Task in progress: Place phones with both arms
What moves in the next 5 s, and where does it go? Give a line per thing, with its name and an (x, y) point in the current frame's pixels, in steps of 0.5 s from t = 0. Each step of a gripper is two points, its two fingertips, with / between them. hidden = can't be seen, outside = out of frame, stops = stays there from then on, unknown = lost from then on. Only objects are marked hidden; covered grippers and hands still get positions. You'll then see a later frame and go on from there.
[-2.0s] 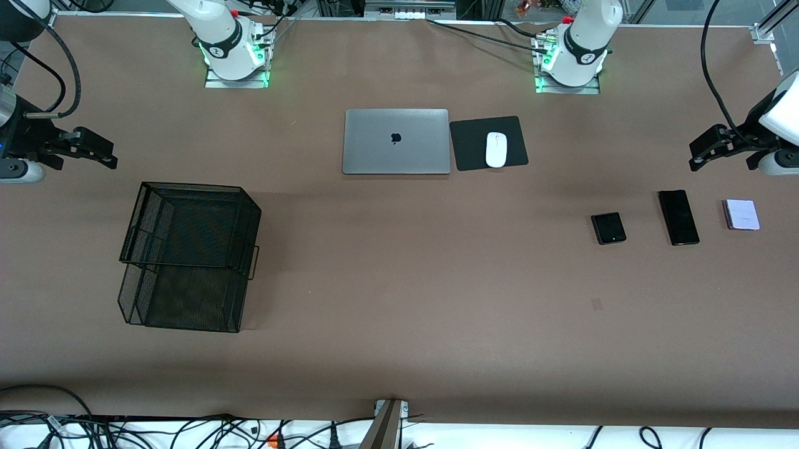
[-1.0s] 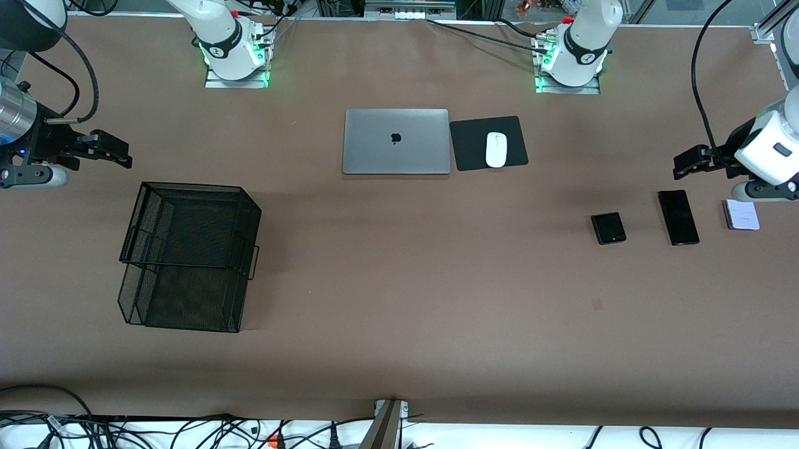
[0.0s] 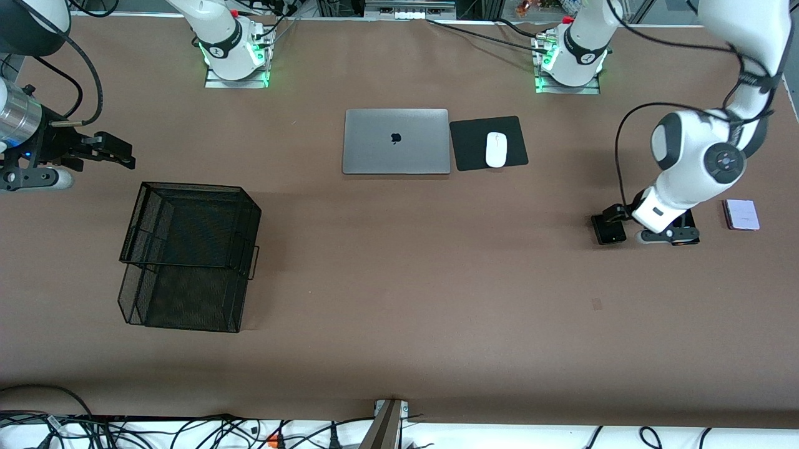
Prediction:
small black folded phone: (608, 228) (608, 228) (610, 231) (541, 236) hidden (413, 227) (413, 227) (413, 227) (413, 227) (407, 228) (388, 230)
robot's left gripper: (606, 222)/(640, 220) (590, 232)/(620, 229) (595, 234)/(621, 231) (550, 241)/(578, 242) (408, 224)/(435, 225) (418, 235)/(450, 233) (577, 234)/(617, 223) (661, 217)/(699, 212) (677, 221)/(709, 220) (668, 220)/(697, 218) (662, 218)/(688, 217)
robot's right gripper: (83, 167)/(131, 165) (84, 166)/(132, 164) (98, 171)/(145, 168) (96, 178)/(143, 175) (102, 186)/(150, 182) (150, 195)/(196, 192) (252, 202)/(294, 199) (381, 184)/(418, 185) (400, 199)/(434, 199) (395, 221)/(426, 221) (401, 225)/(427, 224)

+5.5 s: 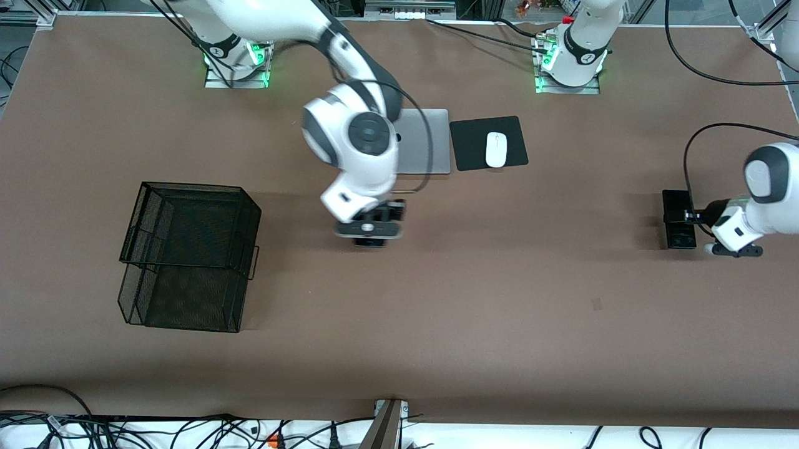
small black folded phone: (370, 232) (270, 220) (175, 209) (164, 214) stops
long black smartphone: (679, 220) (574, 227) (472, 232) (427, 222) stops
lavender folded phone: hidden hidden (742, 215) (742, 215) (742, 215) (742, 215) (742, 215) (742, 215) (741, 215) (737, 217) (698, 240)
robot's left gripper: (665, 218)/(688, 220) (586, 222)/(612, 230) (455, 230)/(480, 234) (418, 215)/(449, 217) (563, 220)/(599, 210) (688, 214)/(726, 211) (738, 216)/(774, 220) (727, 210)/(758, 213) (722, 216)/(754, 220) (721, 219)/(748, 223) (678, 239)/(706, 251)
robot's right gripper: (356, 223)/(386, 225) (243, 208)/(277, 210) (159, 197)/(192, 199) (152, 201)/(181, 205) (139, 208)/(175, 213) (194, 195)/(237, 198) (347, 178)/(386, 181) (409, 193)/(443, 197) (412, 206)/(443, 210) (414, 212)/(440, 215) (410, 206)/(438, 211)

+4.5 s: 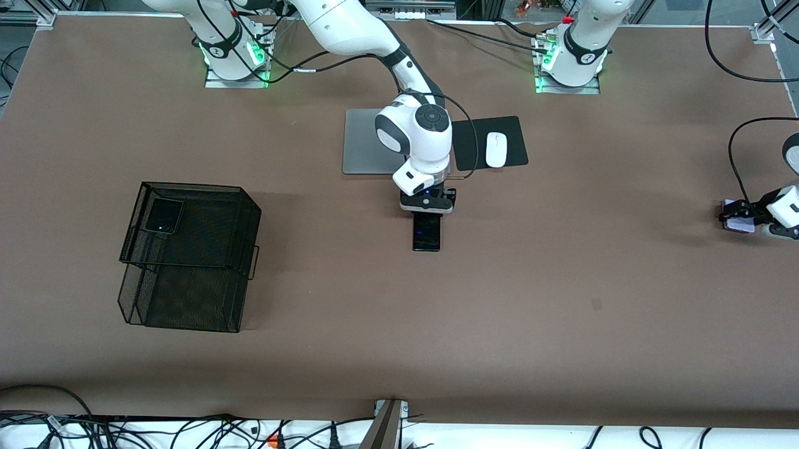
long black smartphone: (427, 223) (425, 222) (340, 215) (238, 207) (205, 212) (202, 223) stops
lavender folded phone: (739, 216) (701, 238) (573, 245) (478, 244) (416, 231) stops
robot's left gripper: (722, 218)/(748, 223) (684, 237)/(711, 250) (553, 243)/(576, 252) (444, 245)/(469, 248) (423, 238)/(453, 235) (525, 238)/(565, 238) (626, 217)/(672, 225) (675, 164)/(728, 167) stops
robot's right gripper: (413, 212)/(440, 215) (410, 208)/(438, 212) (328, 192)/(362, 196) (200, 186)/(234, 187) (186, 192)/(217, 194) (180, 201)/(217, 205) (194, 198)/(237, 199) (315, 176)/(356, 178) (402, 186)/(438, 182) (404, 208)/(436, 202) (397, 226)/(429, 219)

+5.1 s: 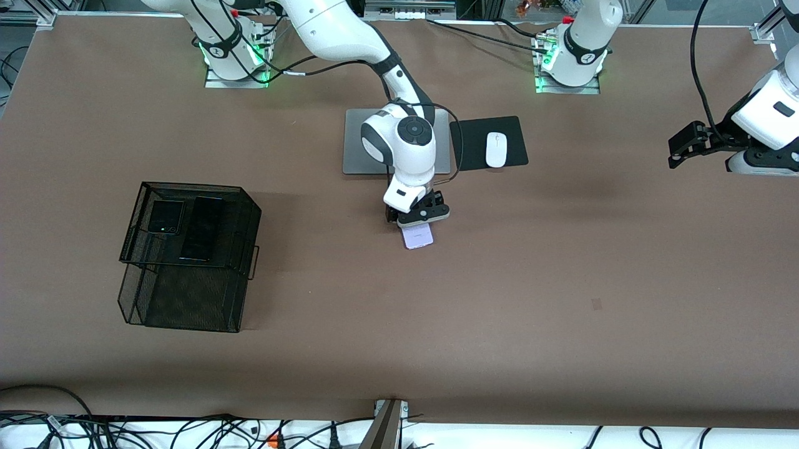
lavender folded phone: (416, 231) (418, 231) (379, 227) (262, 244) (171, 265) (160, 280) (161, 300) (173, 308) (181, 305) stops
robot's right gripper: (399, 226)/(429, 220) (403, 227)/(430, 221) (362, 212)/(396, 211) (236, 227)/(274, 229) (144, 249)/(181, 246) (146, 268)/(179, 259) (142, 294)/(175, 284) (159, 298)/(190, 289) (162, 290)/(197, 282) (124, 246)/(163, 240) (126, 211)/(173, 204)

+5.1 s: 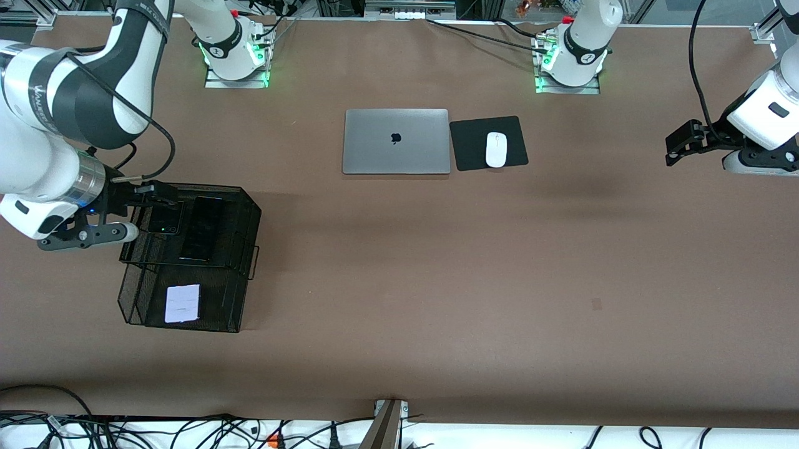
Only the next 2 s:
robot's right gripper: (127, 211)/(174, 205) (144, 208)/(190, 204) (78, 167)/(128, 164) (68, 150)/(116, 154) (57, 158)/(106, 161)

